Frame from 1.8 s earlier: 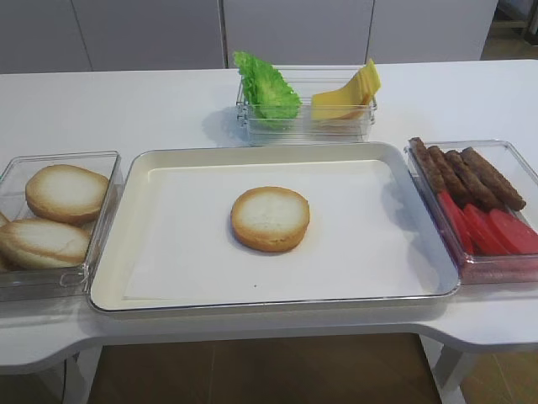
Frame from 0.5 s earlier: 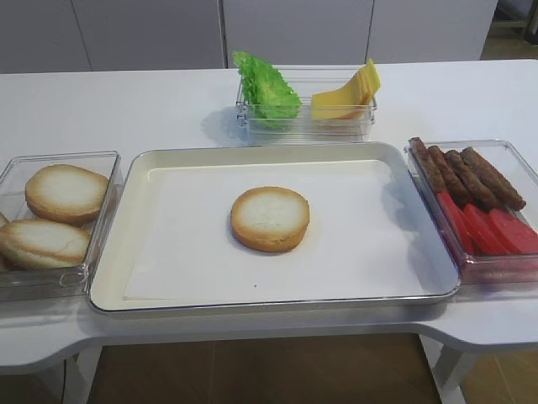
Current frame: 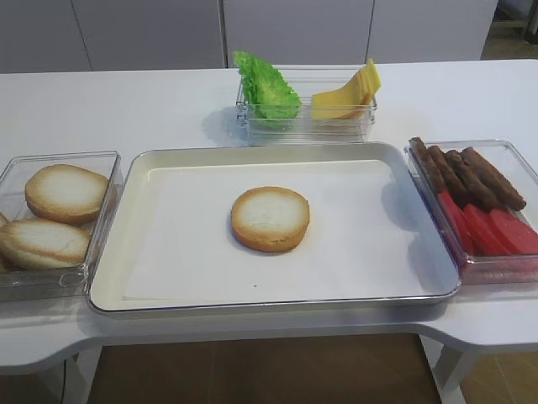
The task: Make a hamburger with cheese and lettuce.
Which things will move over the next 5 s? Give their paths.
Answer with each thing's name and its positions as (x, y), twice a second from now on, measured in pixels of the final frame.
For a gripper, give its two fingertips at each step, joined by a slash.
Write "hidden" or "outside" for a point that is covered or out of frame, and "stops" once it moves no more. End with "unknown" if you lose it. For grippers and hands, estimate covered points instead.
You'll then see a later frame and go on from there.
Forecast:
robot's right gripper: outside outside outside outside outside (206, 34)/(228, 18) (216, 56)/(233, 37) (224, 55)/(240, 35) (224, 66)/(240, 46) (229, 64)/(240, 51) (236, 65)/(238, 62)

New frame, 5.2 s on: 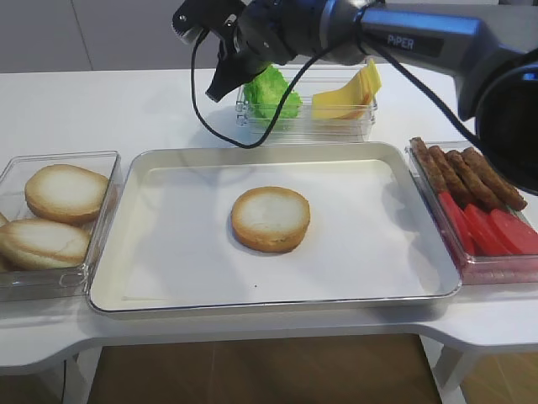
green lettuce leaf: (263, 88) (263, 88) (262, 74) (269, 53) (275, 32) (300, 21) (343, 44) (348, 76) (377, 157) (332, 158) (314, 173)
robot's right gripper: (237, 63)/(237, 63) (238, 62)/(239, 62) (240, 44)/(240, 44) (243, 15)/(243, 15) outside outside outside (344, 16)/(344, 16) (367, 98)/(367, 97) (321, 102)/(321, 102) (302, 120)/(302, 120)

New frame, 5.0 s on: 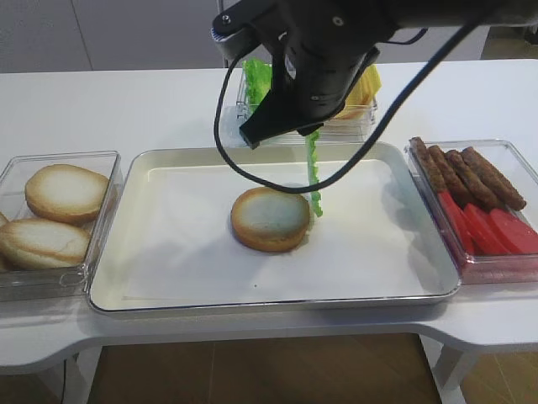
green lettuce leaf: (314, 173) (302, 184) (293, 187) (285, 192) (278, 210) (273, 213) (268, 215) stops
robot's right gripper: (302, 120)/(302, 120) (286, 138)/(286, 138) (267, 148)/(267, 147) (255, 152)/(255, 152) (244, 187)/(245, 187) (228, 193)/(234, 192) (218, 197)/(248, 191) (278, 171)/(307, 162) (389, 111)/(420, 106) (523, 147)/outside outside

